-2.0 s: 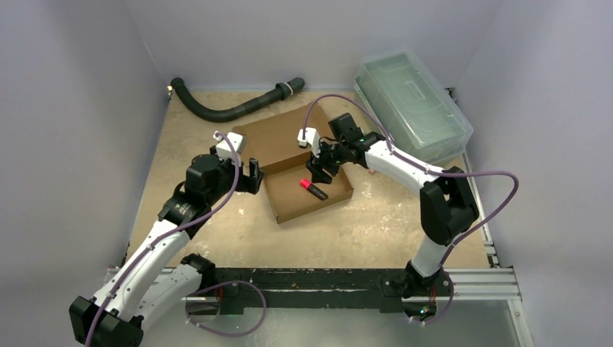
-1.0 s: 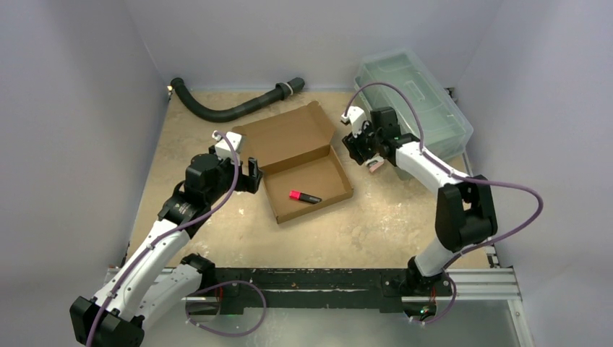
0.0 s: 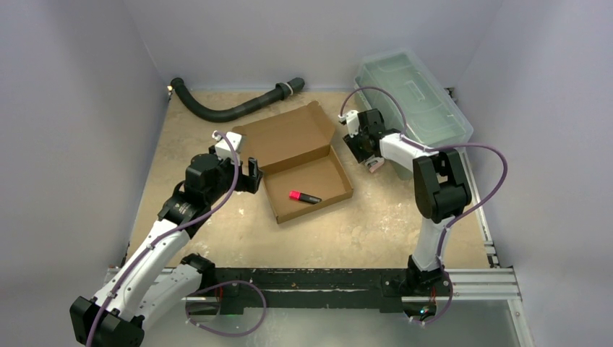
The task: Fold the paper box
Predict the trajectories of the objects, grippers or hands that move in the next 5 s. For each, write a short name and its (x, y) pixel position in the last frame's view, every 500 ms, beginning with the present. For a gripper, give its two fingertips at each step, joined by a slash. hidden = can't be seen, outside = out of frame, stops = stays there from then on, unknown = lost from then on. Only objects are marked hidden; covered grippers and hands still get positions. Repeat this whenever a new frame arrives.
green and white glue stick: hidden hidden (353, 141) (340, 152) (333, 167) (327, 180) stops
robot's right gripper: (357, 156)/(364, 151) (360, 157)/(363, 154) (357, 152)/(360, 150) (342, 156)/(344, 153) (328, 174)/(332, 168) (332, 169)/(337, 160) (347, 151)/(356, 143) (356, 150)/(368, 143) (358, 142)/(366, 139) (361, 143)/(371, 139) (363, 142)/(366, 141)

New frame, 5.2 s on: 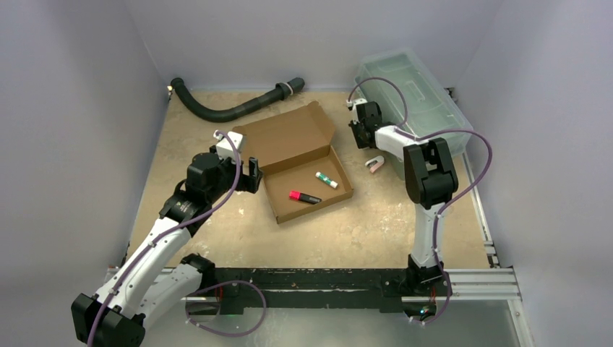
green and white glue stick: hidden hidden (330, 165) (318, 180) (320, 193) stops
robot's left gripper: (238, 164)/(262, 172) (244, 164)/(266, 174) (252, 164)/(273, 178) stops
robot's right gripper: (362, 142)/(365, 141) (353, 137)/(356, 135) (335, 169)/(336, 166) (321, 182)/(322, 178) (325, 183)/(328, 168) (353, 175)/(354, 157) (369, 160)/(366, 145) (369, 163)/(366, 156) (368, 162)/(366, 158) (371, 162)/(370, 158) (372, 164)/(370, 161)

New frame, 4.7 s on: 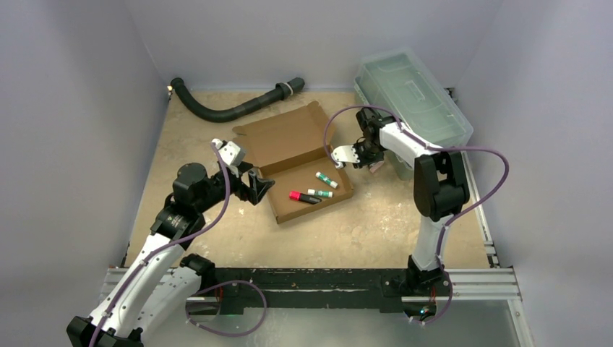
small pink and white stapler: (375, 165) (376, 165) (368, 164) (351, 168) (330, 170) (325, 165) stops
robot's left gripper: (254, 164)/(273, 180) (254, 164)/(273, 180) (254, 164)/(273, 180) (253, 164)/(273, 179) (252, 164)/(272, 178) (252, 164)/(272, 178) (252, 164)/(272, 178) (255, 166)/(275, 176) (245, 189)/(262, 181) (233, 175)/(242, 161) (241, 154)/(244, 146)
robot's right gripper: (372, 162)/(370, 158) (372, 163)/(372, 162) (370, 163)/(370, 163) (345, 163)/(345, 163) (333, 163)/(333, 163) (326, 158)/(326, 158) (326, 163)/(329, 160) (332, 157)/(337, 146) (336, 165)/(340, 151) (335, 168)/(338, 154) (335, 171)/(337, 157)

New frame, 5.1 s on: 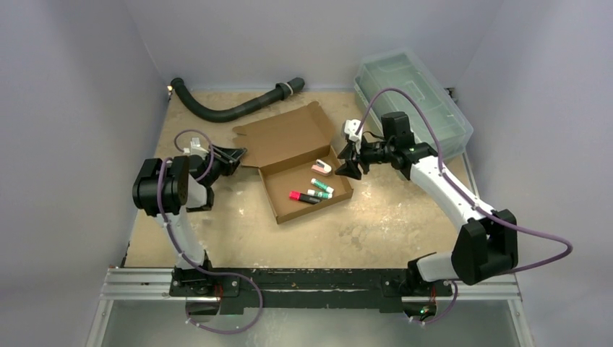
brown cardboard box: (294, 161) (295, 158) (296, 161) (297, 166) (298, 169) (300, 173) stops
black marker with red cap: (306, 197) (314, 205) (321, 211) stops
green and white glue stick: (322, 186) (329, 188) (335, 190) (336, 192) (337, 194) (337, 196) stops
green and white glue stick: (320, 194) (328, 198) (336, 200) (339, 201) (340, 203) stops
small pink and white stapler: (322, 167) (325, 173) (328, 177) (330, 179) (331, 180) (332, 181) stops
robot's left gripper: (243, 153)/(245, 149) (242, 155)/(243, 155) (247, 171)/(248, 171) (252, 173)/(253, 174) (253, 174)/(253, 174) (246, 171)/(260, 175) (227, 125)/(254, 137) (268, 119)/(286, 135) (284, 134)/(286, 136) (280, 128)/(281, 128) (287, 135)/(288, 136)
robot's right gripper: (335, 172)/(337, 158) (337, 175)/(340, 160) (347, 169)/(353, 139) (340, 144)/(349, 126) (337, 130)/(340, 124) (341, 135)/(341, 135) (343, 138)/(343, 138) (343, 139)/(343, 139) (343, 139)/(343, 139) (344, 146)/(348, 132) (358, 134)/(358, 134)

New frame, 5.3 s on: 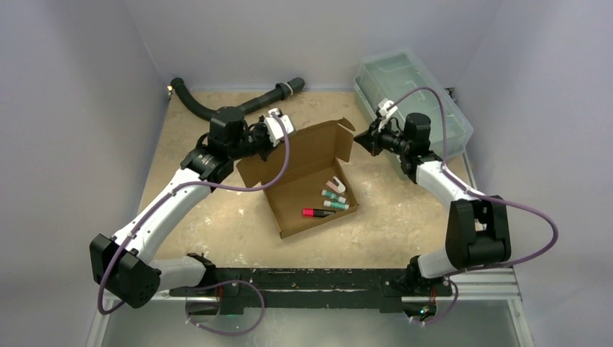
black marker with red cap: (318, 213) (318, 214) (317, 216) (317, 218) (316, 216) (312, 215) (309, 217) (309, 217) stops
green and white glue stick: (333, 197) (332, 200) (333, 203) (334, 206) (333, 205) (329, 205) (326, 208) (326, 209) (328, 211) (327, 214) (327, 217)
green and white glue stick: (336, 205) (335, 209) (336, 211) (336, 215) (335, 213) (331, 213) (328, 216) (328, 216) (329, 218) (328, 222) (327, 225)
small pink and white stapler: (336, 185) (337, 187) (338, 189) (339, 192) (339, 191) (336, 192) (334, 195) (334, 195) (335, 197) (337, 203) (338, 206)
robot's left gripper: (289, 136)/(289, 137) (288, 136)/(288, 137) (289, 138)/(289, 138) (292, 140)/(292, 141) (292, 143)/(292, 144) (291, 144)/(291, 145) (290, 145)/(290, 146) (291, 146)/(291, 147) (292, 147)/(292, 148) (287, 131)/(295, 147) (218, 147)/(238, 149)
robot's right gripper: (354, 138)/(354, 138) (343, 145)/(343, 145) (337, 150)/(338, 149) (339, 154)/(344, 143) (339, 152)/(341, 139) (337, 152)/(337, 152) (347, 166)/(348, 143) (353, 148)/(355, 110) (320, 152)/(320, 142) (324, 147)/(324, 147) (332, 147)/(332, 147)

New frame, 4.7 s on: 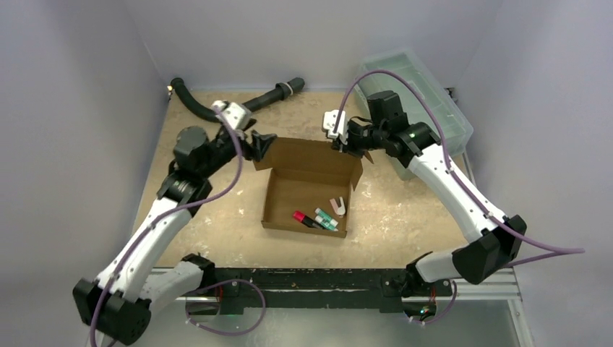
brown cardboard box: (307, 185) (307, 186) (306, 186) (307, 186) (307, 186) (309, 192) stops
robot's left gripper: (258, 121)/(275, 134) (224, 164)/(241, 162) (237, 158)/(239, 158) (258, 161)/(259, 161) (266, 166)/(267, 166) (263, 174)/(264, 174) (248, 177)/(249, 177) (239, 135)/(258, 147) (290, 133)/(298, 158) (300, 151)/(301, 159) (300, 155)/(300, 156)
robot's right gripper: (332, 146)/(332, 146) (331, 148)/(331, 148) (331, 148)/(331, 148) (330, 148)/(330, 148) (329, 146)/(329, 146) (329, 152)/(329, 152) (329, 156)/(329, 156) (329, 157)/(329, 157) (328, 157)/(328, 157) (327, 156)/(327, 156) (327, 167)/(326, 150)

